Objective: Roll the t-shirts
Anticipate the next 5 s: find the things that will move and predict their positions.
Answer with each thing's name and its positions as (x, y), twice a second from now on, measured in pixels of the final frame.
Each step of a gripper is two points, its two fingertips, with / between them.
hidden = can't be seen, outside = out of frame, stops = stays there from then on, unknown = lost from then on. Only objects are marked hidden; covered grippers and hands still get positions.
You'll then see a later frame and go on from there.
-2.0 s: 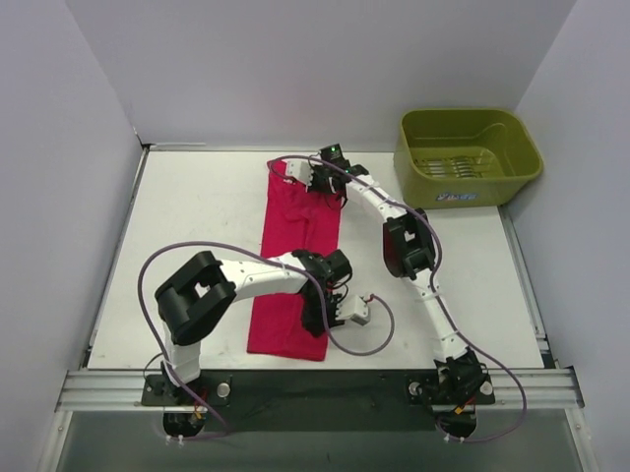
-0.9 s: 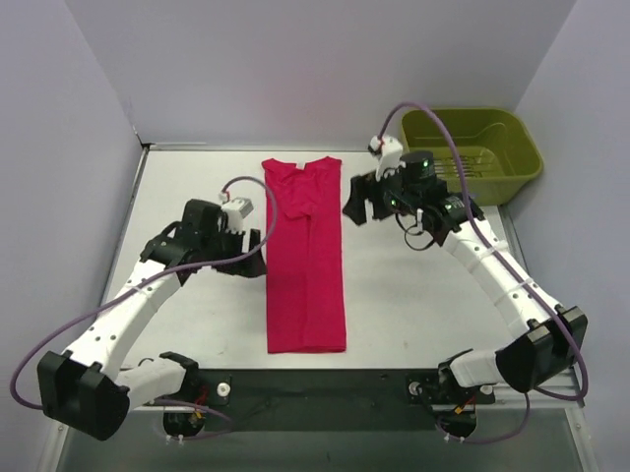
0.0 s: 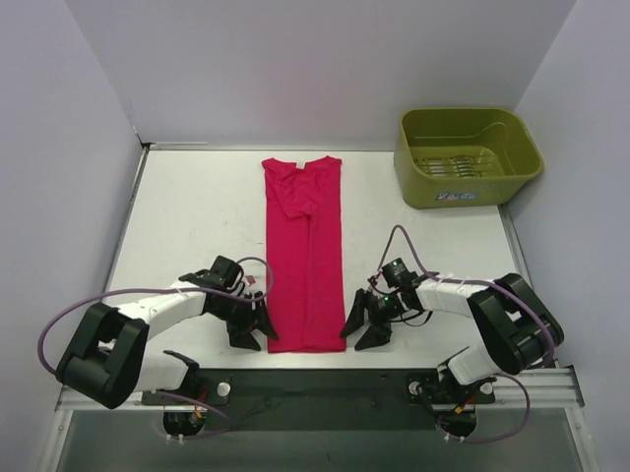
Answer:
red t-shirt: (305, 256) (305, 256) (305, 255) (305, 248) (304, 240) stops
robot's left gripper: (260, 348)/(277, 338) (272, 349)/(272, 349) (272, 338)/(272, 338) (276, 329)/(276, 329) (271, 312)/(271, 312) (267, 311)/(268, 310) (258, 269)/(269, 267) (264, 290)/(271, 318) (276, 306)/(275, 328) (282, 311)/(279, 327) (284, 311)/(283, 316)
robot's right gripper: (341, 337)/(355, 347) (338, 337)/(341, 339) (345, 340)/(347, 342) (344, 326)/(346, 327) (341, 308)/(342, 310) (337, 298)/(340, 300) (349, 264)/(361, 270) (345, 319)/(348, 296) (332, 324)/(330, 301) (329, 325)/(327, 304) (326, 313)/(325, 303)

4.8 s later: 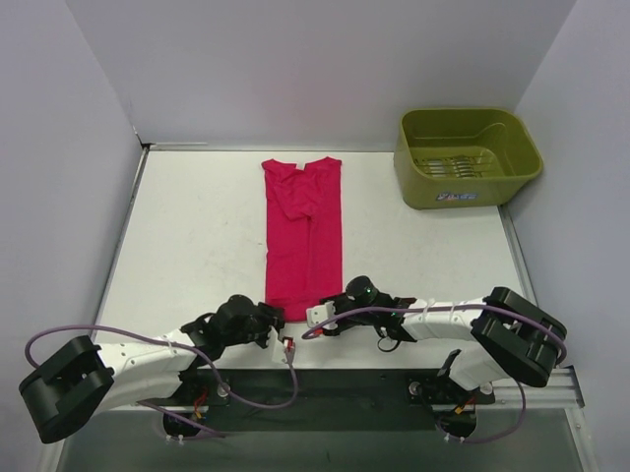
robot's left gripper: (284, 310)/(282, 320) (278, 313)/(278, 313) (275, 313)/(275, 313) (274, 310)/(274, 310) (278, 284)/(278, 284) (275, 287)/(275, 287) (265, 273)/(267, 278) (273, 296)/(274, 322) (280, 288)/(281, 313) (285, 292)/(284, 309) (289, 303)/(288, 308)
robot's right gripper: (324, 315)/(323, 303) (329, 309)/(328, 304) (328, 310)/(328, 307) (328, 302)/(328, 300) (326, 291)/(327, 290) (325, 290)/(325, 289) (324, 282)/(329, 279) (351, 292)/(360, 271) (337, 304)/(343, 274) (331, 310)/(330, 280) (322, 304)/(320, 274)

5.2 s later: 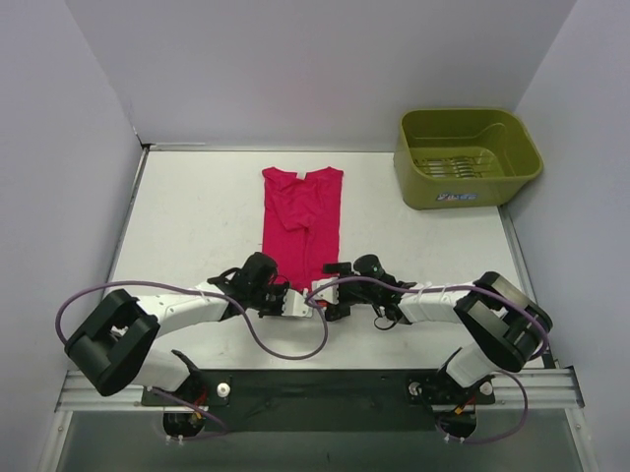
robot's left gripper: (289, 305)/(289, 306) (288, 304)/(288, 304) (288, 307)/(288, 307) (288, 301)/(288, 301) (287, 300)/(287, 300) (273, 289)/(274, 292) (257, 256)/(270, 280) (278, 272)/(286, 301) (293, 288)/(293, 318) (290, 301)/(290, 302) (291, 296)/(291, 296)
robot's right gripper: (322, 303)/(321, 272) (323, 311)/(321, 280) (318, 311)/(316, 280) (317, 315)/(316, 283) (309, 310)/(308, 285) (311, 297)/(310, 293) (315, 295)/(314, 292) (322, 300)/(321, 298) stops

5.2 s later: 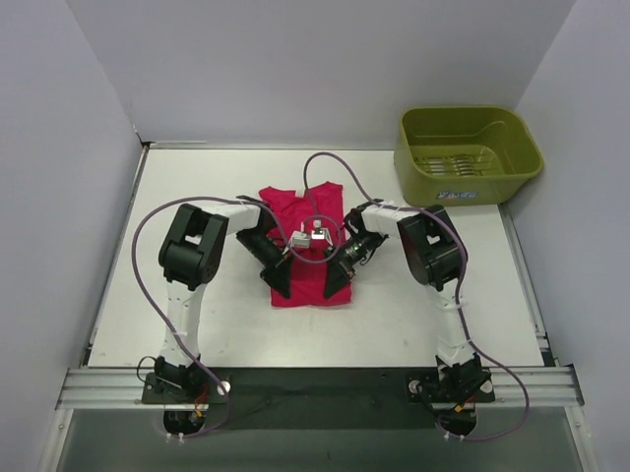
robot's left gripper: (290, 298)/(290, 298) (276, 281)/(276, 288) (276, 254)/(287, 286) (288, 287)/(289, 317) (292, 279)/(292, 305) (299, 272)/(298, 290) (293, 276)/(293, 279) (293, 283)/(293, 286) (293, 288)/(293, 291) stops
robot's right gripper: (324, 298)/(325, 297) (321, 293)/(322, 294) (321, 293)/(322, 293) (321, 292)/(322, 292) (320, 290)/(322, 291) (319, 289)/(321, 290) (325, 282)/(328, 284) (355, 287)/(358, 262) (329, 312)/(328, 279) (315, 303)/(315, 277) (321, 292)/(321, 280)

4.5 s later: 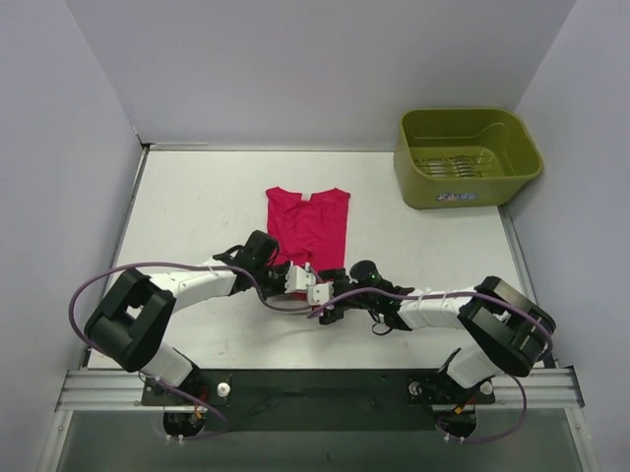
red t-shirt: (307, 247) (307, 247) (308, 248) (308, 248) (307, 252) (305, 256) (307, 258) (310, 260) stops
robot's left gripper: (291, 291)/(291, 293) (289, 289)/(289, 291) (292, 294)/(292, 295) (297, 290)/(297, 290) (298, 294)/(297, 295) (293, 301)/(292, 302) (293, 300)/(293, 301) (294, 298)/(293, 299) (297, 310)/(296, 311) (298, 306)/(299, 309) (269, 277)/(278, 296)
robot's right gripper: (315, 303)/(315, 277) (321, 292)/(321, 280) (329, 291)/(330, 283) (331, 281)/(333, 276) (342, 299)/(353, 265) (326, 310)/(334, 275) (318, 304)/(321, 290) (321, 309)/(323, 304) (331, 312)/(332, 310) (330, 309)/(333, 309) (313, 294)/(314, 291)

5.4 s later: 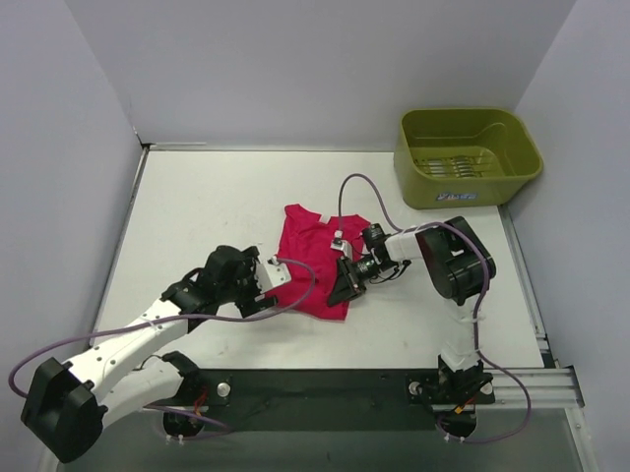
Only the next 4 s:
red t-shirt: (317, 263) (322, 258) (324, 256) (325, 256) (329, 255) (330, 270) (326, 282) (323, 284) (321, 286)
robot's left gripper: (252, 267)/(264, 297) (282, 282)/(282, 313) (303, 278)/(298, 301) (299, 271)/(295, 288) (302, 270)/(300, 276) (295, 289)/(294, 293) (294, 312)/(292, 316) (294, 318)/(292, 322) (295, 317)/(291, 324)
robot's right gripper: (328, 306)/(330, 306) (334, 301)/(336, 302) (336, 295)/(337, 296) (336, 294)/(338, 295) (336, 291)/(338, 294) (353, 266)/(368, 257) (356, 350)/(357, 308) (340, 351)/(341, 311) (337, 330)/(338, 321)

